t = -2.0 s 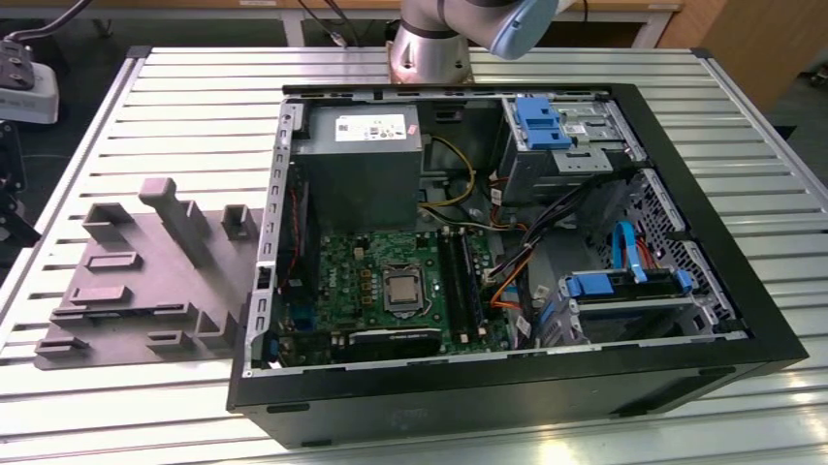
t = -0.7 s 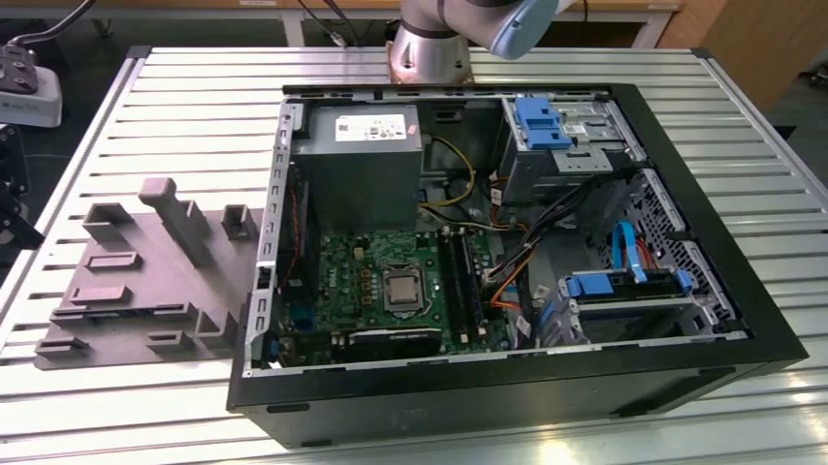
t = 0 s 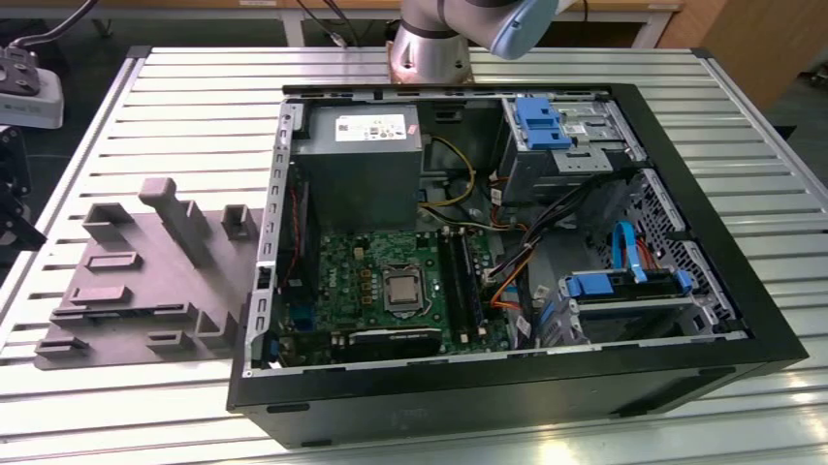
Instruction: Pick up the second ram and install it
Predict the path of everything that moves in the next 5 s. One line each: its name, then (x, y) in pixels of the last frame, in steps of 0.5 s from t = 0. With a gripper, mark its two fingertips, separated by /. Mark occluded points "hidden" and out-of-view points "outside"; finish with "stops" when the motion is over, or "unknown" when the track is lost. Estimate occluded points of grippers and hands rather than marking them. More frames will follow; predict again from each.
gripper: (32, 246)/(32, 247) (34, 247)/(33, 248) (35, 248)/(35, 248) (36, 249)/(36, 249) (38, 250)/(37, 250) (39, 251)/(39, 251) (41, 252)/(40, 253) (42, 253)/(42, 254) (43, 254)/(43, 254) stops

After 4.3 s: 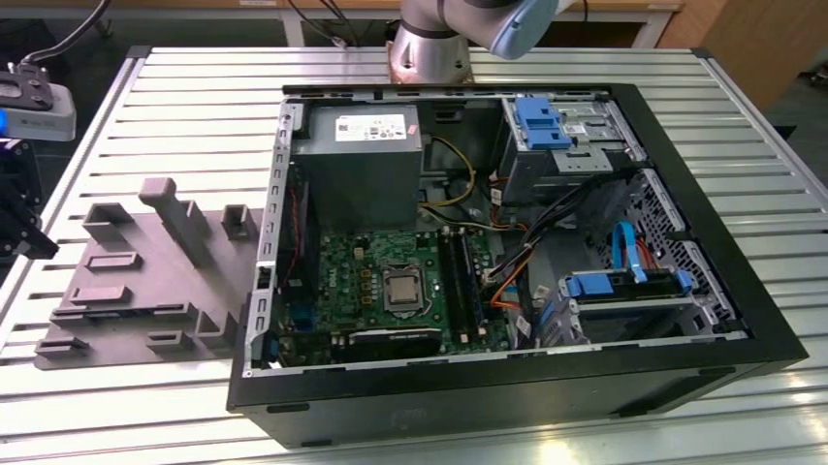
gripper: (45, 255)/(44, 255) (47, 257)/(47, 257) (49, 259)/(49, 259) (51, 260)/(51, 261) (53, 262)/(53, 262) (54, 263)/(54, 263) (56, 264)/(55, 265) (57, 265)/(57, 266) stops

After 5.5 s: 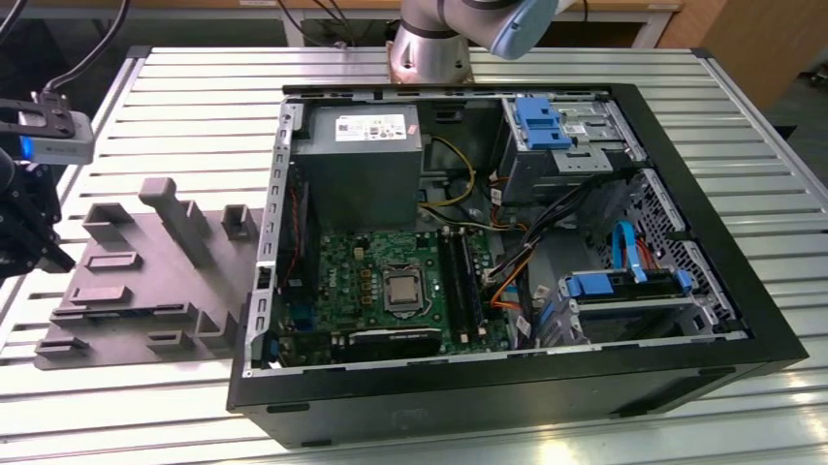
gripper: (62, 269)/(62, 270) (63, 270)/(63, 270) (65, 271)/(65, 271) (68, 272)/(68, 272) (69, 273)/(69, 274) (70, 274)/(69, 274) (69, 276)/(69, 276) (69, 279)/(69, 280) (72, 280)/(71, 281) (77, 281)/(77, 282) (79, 282)/(79, 283)

